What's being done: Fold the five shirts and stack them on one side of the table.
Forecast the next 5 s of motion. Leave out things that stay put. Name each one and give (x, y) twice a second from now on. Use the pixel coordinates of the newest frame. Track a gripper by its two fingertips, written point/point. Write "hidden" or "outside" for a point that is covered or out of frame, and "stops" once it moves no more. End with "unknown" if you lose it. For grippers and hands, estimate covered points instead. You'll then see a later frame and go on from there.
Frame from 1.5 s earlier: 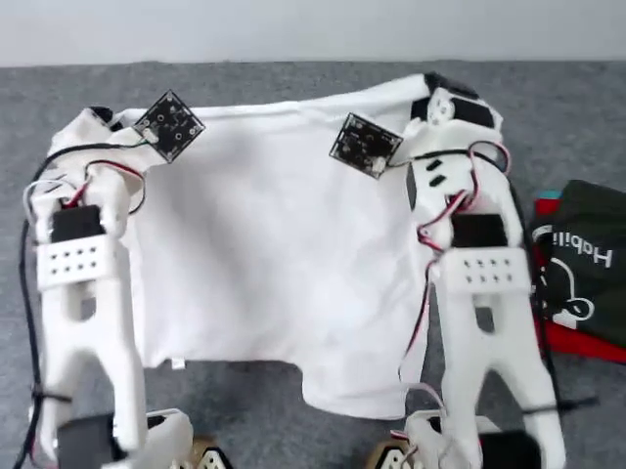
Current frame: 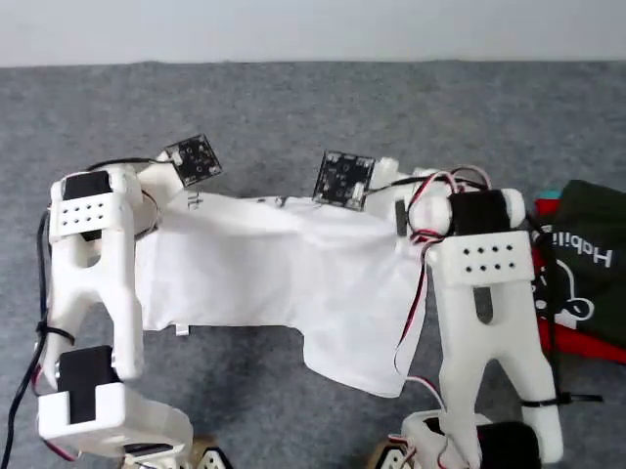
left gripper: (147, 219)/(152, 217) (137, 243)/(143, 238) (127, 268)/(134, 260) (133, 262)/(140, 255) (149, 259)/(157, 255) (161, 250)/(169, 248) (213, 257)/(220, 258) (288, 300)/(295, 309) (354, 369)/(363, 389) (356, 372)/(362, 396) (358, 365)/(362, 373)
right gripper: (409, 240)/(412, 233) (400, 271)/(407, 259) (392, 301)/(403, 286) (372, 286)/(386, 272) (373, 261)/(385, 252) (375, 245)/(385, 237) (417, 245)/(429, 237) (482, 269)/(495, 264) (528, 310)/(541, 309) stops

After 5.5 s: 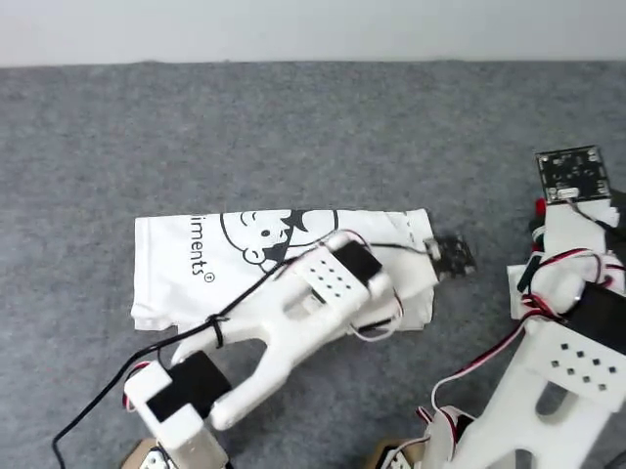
white printed T-shirt: (286, 271) (282, 267) (279, 265) (281, 266) (280, 266) (279, 265) (279, 265) (279, 265) (278, 265) (254, 257) (238, 251)
left gripper: (352, 306)/(357, 313) (333, 272)/(337, 278) (317, 257)/(323, 263) (321, 270)/(329, 285) (308, 285)/(317, 295) (289, 264)/(302, 272) (196, 243)/(221, 242) (124, 264)/(168, 264) (133, 273)/(176, 276) (124, 252)/(150, 255) (131, 226)/(140, 229)

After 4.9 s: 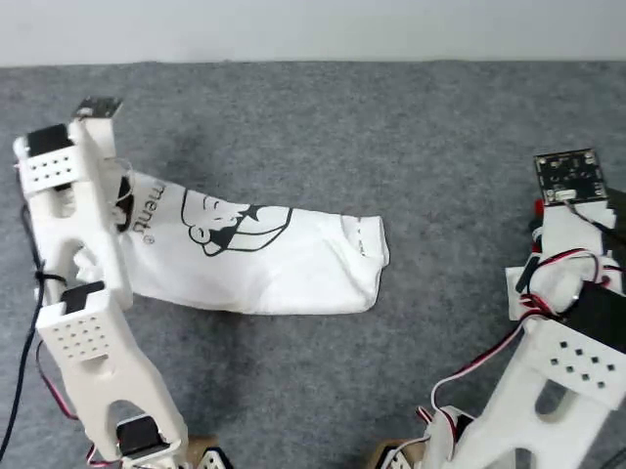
white printed T-shirt: (230, 250) (269, 257) (306, 261) stops
left gripper: (112, 229)/(121, 231) (204, 218)/(212, 221) (309, 235)/(317, 240) (335, 242)/(341, 248) (317, 241)/(342, 255) (286, 248)/(303, 254) (344, 290)/(356, 297) (327, 246)/(338, 253) (357, 219)/(368, 227) (350, 205)/(360, 211) (357, 216)/(366, 222)

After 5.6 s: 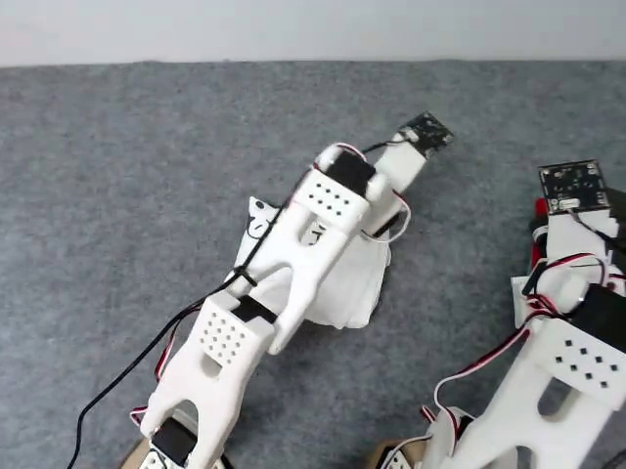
white printed T-shirt: (308, 264) (308, 264) (321, 279) (321, 279) (317, 277) (313, 273) (308, 269) stops
left gripper: (365, 229)/(373, 234) (328, 263)/(335, 269) (348, 319)/(356, 323) (331, 261)/(340, 266) (327, 242)/(336, 247) (326, 232)/(335, 237) (326, 223)/(335, 228) (335, 218)/(344, 223) (347, 214)/(355, 219) (319, 187)/(328, 191) (176, 190)/(186, 191)
right gripper: (530, 320)/(543, 320) (530, 320)/(543, 320) (530, 320)/(543, 320) (530, 320)/(543, 320) (528, 320)/(541, 319) (526, 319)/(539, 318) (524, 318)/(536, 317) (523, 318)/(536, 317) (523, 318)/(536, 317) (492, 312)/(506, 309) (361, 295)/(381, 285)

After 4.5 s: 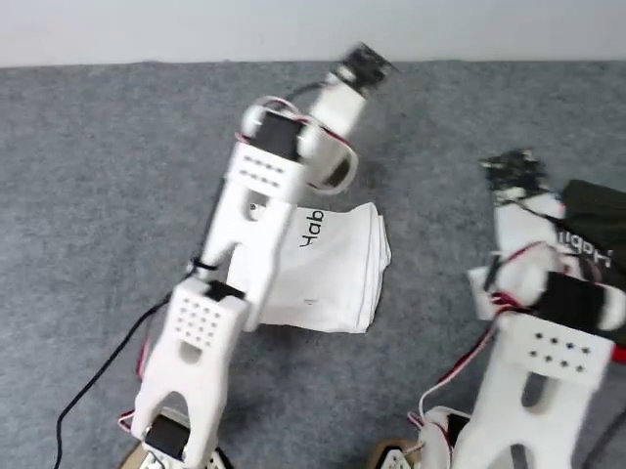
white printed T-shirt: (305, 268) (305, 268) (309, 269) (313, 270) (317, 272) (317, 273) (352, 265) (398, 238) (388, 215) stops
left gripper: (319, 187)/(328, 191) (176, 190)/(186, 191) (153, 199)/(163, 200) (130, 208)/(140, 209) (108, 217)/(117, 218) (111, 224)/(121, 225) stops
right gripper: (492, 312)/(506, 309) (361, 295)/(381, 285) (354, 282)/(388, 277) (347, 270)/(395, 268) (340, 257)/(401, 260) (344, 270)/(387, 272) (382, 260)/(410, 256) (429, 216)/(450, 205) (406, 176)/(430, 161) (360, 202)/(388, 186) (312, 238)/(341, 222)

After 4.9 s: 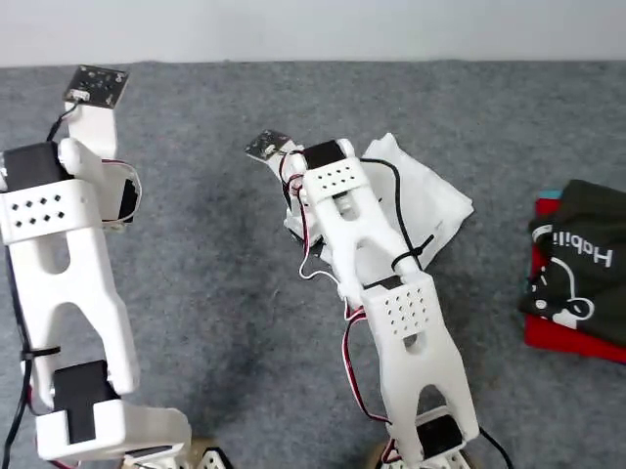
white printed T-shirt: (384, 218) (384, 218) (384, 218) (384, 218) (401, 214) (443, 206) (486, 197) (544, 216) (606, 242) (605, 249) (603, 255)
left gripper: (112, 227)/(122, 228) (112, 227)/(122, 228) (112, 227)/(122, 228) (112, 227)/(122, 228) (112, 227)/(122, 228) (112, 227)/(122, 228) (112, 227)/(122, 228) (115, 227)/(124, 227) (117, 227)/(127, 227) (123, 226)/(133, 227) (129, 226)/(139, 227)
right gripper: (312, 244)/(341, 228) (338, 213)/(371, 205) (373, 198)/(415, 208) (372, 208)/(423, 237) (395, 216)/(448, 246) (438, 205)/(475, 224) (480, 194)/(501, 203) (545, 234)/(559, 242) (614, 287)/(624, 296) (603, 279)/(615, 289) (593, 272)/(606, 282)

